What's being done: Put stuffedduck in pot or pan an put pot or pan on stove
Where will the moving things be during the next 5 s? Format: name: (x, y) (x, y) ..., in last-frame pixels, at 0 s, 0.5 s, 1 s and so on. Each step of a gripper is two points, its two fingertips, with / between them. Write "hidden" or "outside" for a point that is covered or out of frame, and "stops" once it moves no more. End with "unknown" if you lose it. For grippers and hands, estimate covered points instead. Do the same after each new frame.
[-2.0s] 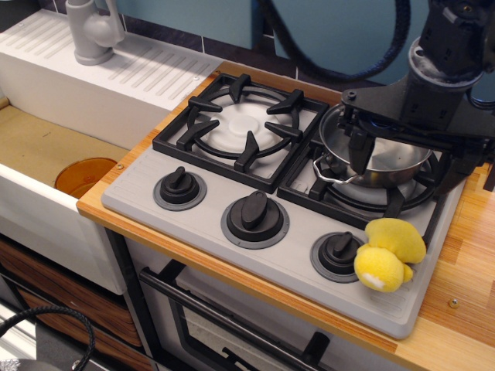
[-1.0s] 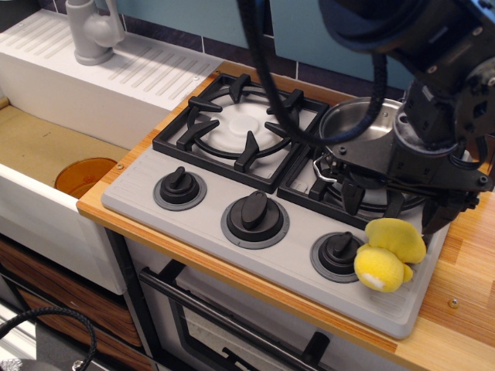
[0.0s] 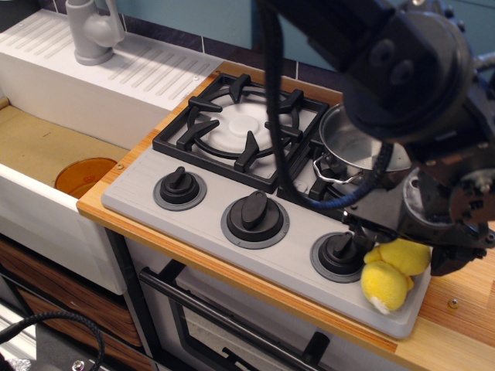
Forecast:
yellow stuffed duck: (395, 271) (412, 246) (436, 165) (441, 110) (427, 110) (421, 123) (415, 131) (397, 131) (365, 135) stops
black robot gripper: (360, 257)/(435, 275) (383, 235)/(445, 251) (408, 161)/(464, 176) (415, 111)/(464, 127) (405, 111)/(451, 125) (395, 123)/(450, 139) (383, 131)/(450, 149) (393, 108)/(463, 125) (406, 73)/(480, 91) (361, 71)/(431, 88) (302, 80)/(367, 96)

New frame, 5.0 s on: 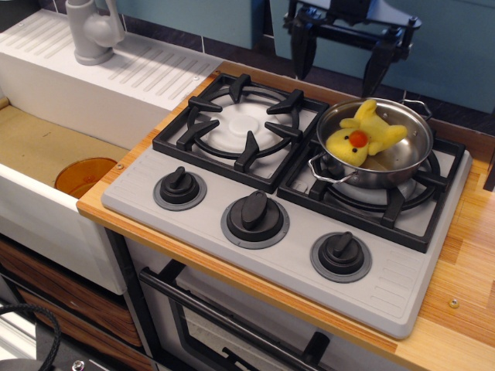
yellow stuffed duck: (365, 135) (365, 135) (365, 135) (366, 139) (379, 140) (393, 152) (395, 156) (364, 127) (319, 96) (283, 82) (259, 99)
steel pot with two handles: (374, 144) (374, 144) (374, 144) (374, 144) (378, 145) (383, 152) (385, 156) (354, 127) (312, 94) (276, 80) (252, 97)
black robot gripper: (302, 80)/(367, 96) (298, 91)/(359, 107) (294, 103)/(352, 119) (282, 131)/(339, 146) (295, 150)/(343, 160) (317, 145)/(338, 152) (325, 138)/(340, 144) (294, 103)/(309, 110) (253, 74)/(267, 81) (224, 64)/(237, 70) (205, 83)/(217, 90)

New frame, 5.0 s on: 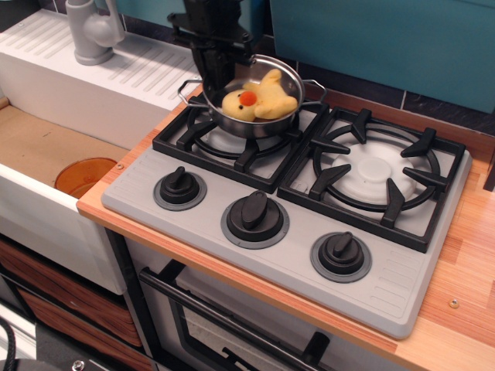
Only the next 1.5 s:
black robot gripper: (205, 83)/(217, 90) (193, 96)/(211, 107) (180, 83)/(225, 96) (194, 69)/(244, 83)

